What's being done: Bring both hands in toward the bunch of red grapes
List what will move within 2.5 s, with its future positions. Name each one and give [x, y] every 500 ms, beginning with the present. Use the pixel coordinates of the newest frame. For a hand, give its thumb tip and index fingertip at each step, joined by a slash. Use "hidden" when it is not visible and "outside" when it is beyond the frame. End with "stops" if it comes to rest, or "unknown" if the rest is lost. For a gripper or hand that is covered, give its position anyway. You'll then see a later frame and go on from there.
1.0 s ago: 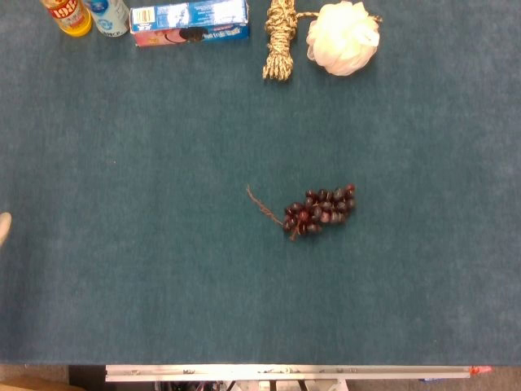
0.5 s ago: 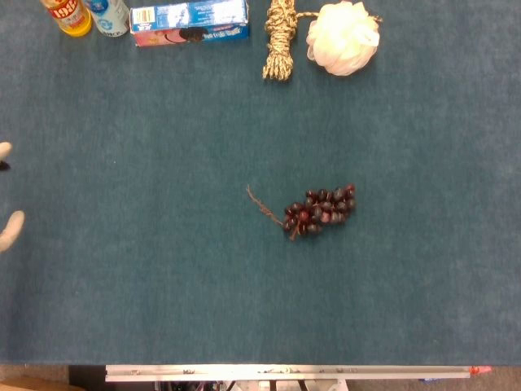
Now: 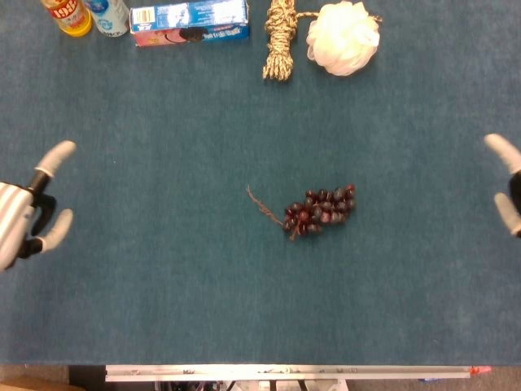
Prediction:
left robot hand: [68, 212]/[72, 145] [111, 218]/[132, 160] [138, 228]/[162, 171] [142, 232]/[163, 175] [135, 234]/[152, 178] [146, 250]/[169, 195]
right robot hand: [499, 196]/[488, 138] [443, 222]/[400, 182] [434, 234]/[389, 195] [435, 240]/[391, 201] [426, 253]/[381, 217] [414, 271]/[363, 239]

